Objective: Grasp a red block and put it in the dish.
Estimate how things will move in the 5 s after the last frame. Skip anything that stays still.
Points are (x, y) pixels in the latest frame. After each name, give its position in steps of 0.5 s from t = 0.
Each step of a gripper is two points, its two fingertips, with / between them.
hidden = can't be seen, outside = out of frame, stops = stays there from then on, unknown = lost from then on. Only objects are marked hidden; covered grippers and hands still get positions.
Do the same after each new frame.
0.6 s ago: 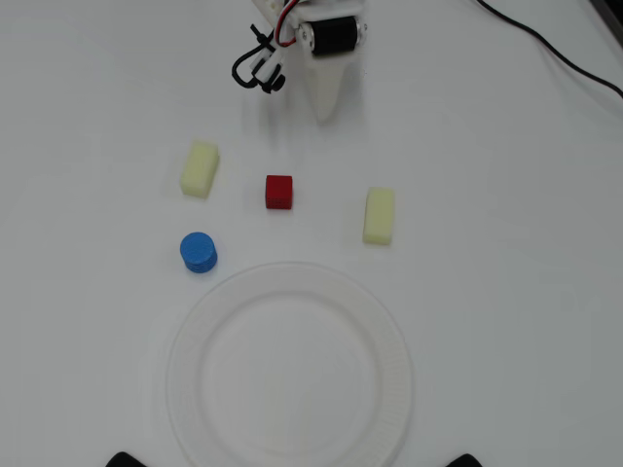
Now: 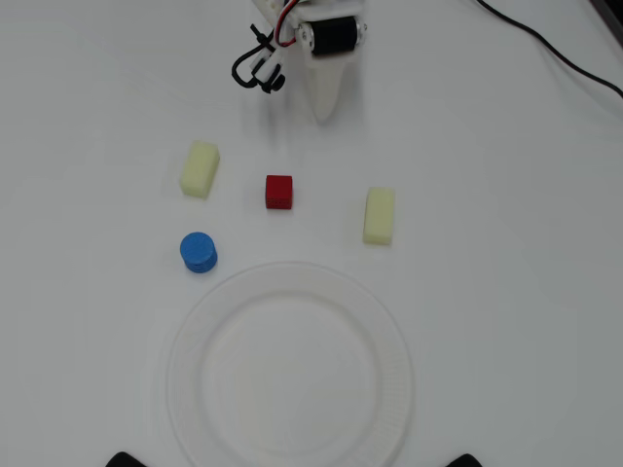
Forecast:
red block: (279, 193) (279, 193) (279, 193) (279, 193) (279, 193) (279, 193) (279, 191) (281, 195) (289, 216) (301, 273) (282, 312)
white robot gripper: (322, 122)/(319, 116) (319, 115)/(316, 109) (315, 108)/(312, 103) (307, 151)/(303, 131) (289, 207)/(286, 166) (282, 228)/(278, 179) (280, 220)/(278, 181) (280, 214)/(279, 187) (290, 237)/(286, 211) (303, 294)/(298, 264) (284, 335)/(281, 302)

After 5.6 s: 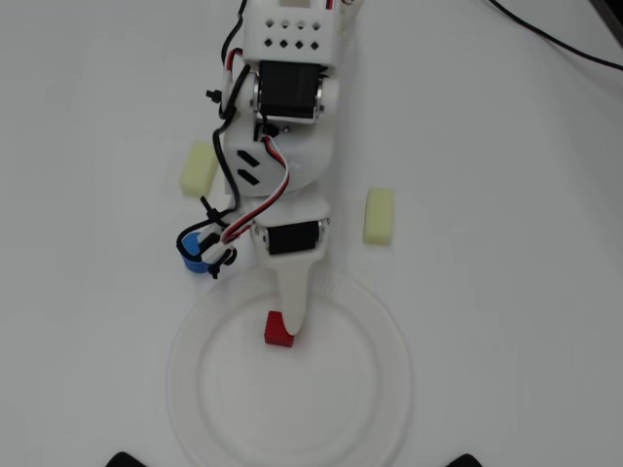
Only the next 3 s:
white robot gripper: (293, 334)/(283, 302) (316, 250)/(303, 211) (317, 168)/(307, 138) (314, 142)/(309, 120) (319, 127)/(316, 117) (321, 123)/(318, 116) (322, 122)/(319, 116)

